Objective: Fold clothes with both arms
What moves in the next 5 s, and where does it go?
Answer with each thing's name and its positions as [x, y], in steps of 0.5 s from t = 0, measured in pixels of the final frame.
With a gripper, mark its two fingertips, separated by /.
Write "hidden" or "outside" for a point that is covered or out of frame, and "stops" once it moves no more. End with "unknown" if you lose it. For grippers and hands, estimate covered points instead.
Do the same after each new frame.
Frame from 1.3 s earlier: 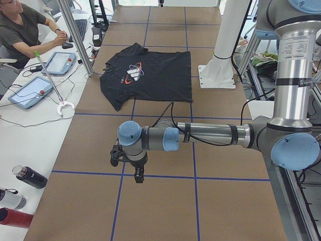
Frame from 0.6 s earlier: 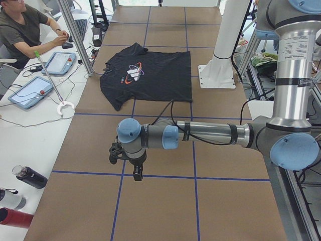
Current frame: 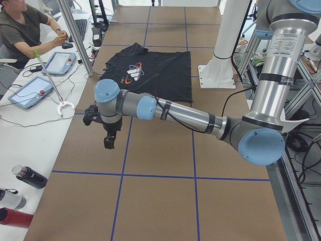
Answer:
robot's left gripper: [114, 149]/[121, 133] [103, 129]/[112, 115] [100, 119]/[110, 107] [102, 113]/[109, 100] [105, 108]/[111, 95] stops
robot's right gripper: [156, 6]/[157, 2] [146, 11]/[145, 8] [137, 25]/[136, 21] [133, 37]/[133, 33] [136, 43]/[136, 39] [138, 45]/[137, 41] [137, 45]/[137, 43] [137, 44]/[137, 44] [134, 43]/[134, 43] [131, 47]/[131, 47] [127, 57]/[127, 57]

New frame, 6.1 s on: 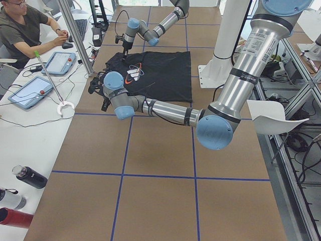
robot's left gripper: [106, 107]/[112, 94] [107, 102]/[112, 90] [108, 104]/[112, 92] [113, 107]/[115, 100] [115, 108]/[116, 103] [115, 109]/[116, 104] stops
robot's right gripper: [124, 61]/[124, 60] [124, 59]/[125, 56] [128, 52]/[129, 49] [130, 50]/[131, 47] stops

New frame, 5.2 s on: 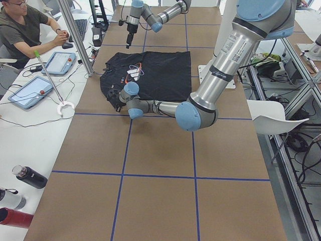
robot's left gripper: [117, 108]/[118, 106] [116, 102]/[116, 102] [113, 84]/[113, 84] [119, 70]/[119, 70] [118, 70]/[118, 70] [118, 67]/[118, 67] [119, 67]/[119, 64] [119, 68]/[119, 56] [132, 76]/[132, 63] [147, 81]/[147, 68] [155, 85]/[155, 72]
robot's right gripper: [129, 48]/[131, 46] [129, 48]/[131, 45] [130, 46]/[132, 44] [131, 44]/[132, 41] [131, 43]/[133, 41] [131, 43]/[133, 41] [131, 43]/[133, 41] [132, 43]/[134, 41] [140, 39]/[143, 38] [156, 38]/[159, 35] [172, 43]/[174, 40]

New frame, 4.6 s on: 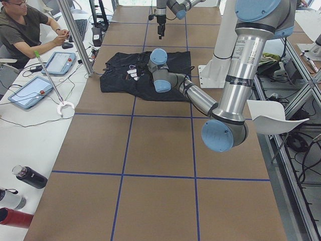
robot's left gripper: [150, 83]/[150, 70] [155, 85]/[155, 72] [156, 83]/[156, 70] [156, 83]/[156, 69] [156, 83]/[156, 70] [156, 83]/[156, 70] [156, 83]/[156, 70] [156, 84]/[156, 70] [157, 84]/[157, 70] [168, 88]/[167, 75] [184, 92]/[181, 79]
robot's right gripper: [160, 38]/[163, 36] [176, 45]/[177, 42] [186, 50]/[187, 47] [189, 52]/[189, 48] [190, 53]/[190, 50] [190, 53]/[191, 51] [190, 54]/[191, 51] [191, 53]/[191, 52] [190, 52]/[190, 52] [189, 48]/[189, 48] [189, 46]/[189, 46]

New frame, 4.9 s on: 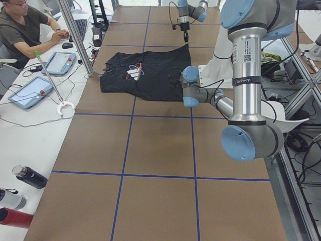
black printed t-shirt: [149, 75] [149, 75] [149, 75] [149, 74] [149, 74] [149, 74] [149, 74] [150, 74] [154, 73] [158, 73] [161, 74]
robot's left gripper: [182, 92]/[179, 79] [189, 95]/[186, 84] [189, 100]/[185, 89] [190, 102]/[186, 90] [191, 101]/[188, 91] [191, 101]/[188, 92] [191, 100]/[189, 94] [190, 96]/[190, 96] [194, 85]/[194, 85] [206, 79]/[206, 78] [209, 77]/[209, 76]
robot's right gripper: [189, 47]/[189, 47] [188, 46]/[188, 45] [187, 45]/[187, 45] [186, 43]/[186, 43] [186, 43]/[186, 43] [186, 43]/[186, 43] [186, 42]/[186, 42] [185, 41]/[185, 41] [187, 38]/[187, 38] [196, 33]/[196, 33] [195, 31]/[195, 31]

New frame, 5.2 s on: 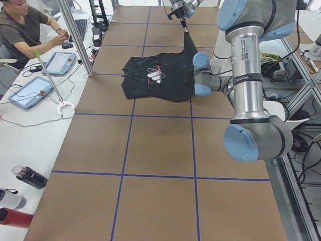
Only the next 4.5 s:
black printed t-shirt: [162, 75] [157, 74] [152, 74] [148, 73] [147, 74] [146, 74] [146, 74] stops
robot's left gripper: [204, 76]/[203, 76] [183, 74]/[183, 74] [157, 76]/[157, 76] [144, 80]/[144, 80] [137, 87]/[137, 86] [131, 92]/[131, 92] [129, 92]/[129, 92] [129, 91]/[128, 87] [127, 94]/[125, 82] [127, 91]/[125, 79]
robot's right gripper: [188, 32]/[189, 32] [168, 29]/[168, 29] [155, 27]/[155, 27] [146, 31]/[146, 31] [140, 37]/[140, 37] [137, 40]/[137, 40] [136, 41]/[136, 41] [136, 42]/[136, 42] [136, 41]/[140, 41] [147, 44]/[151, 44]

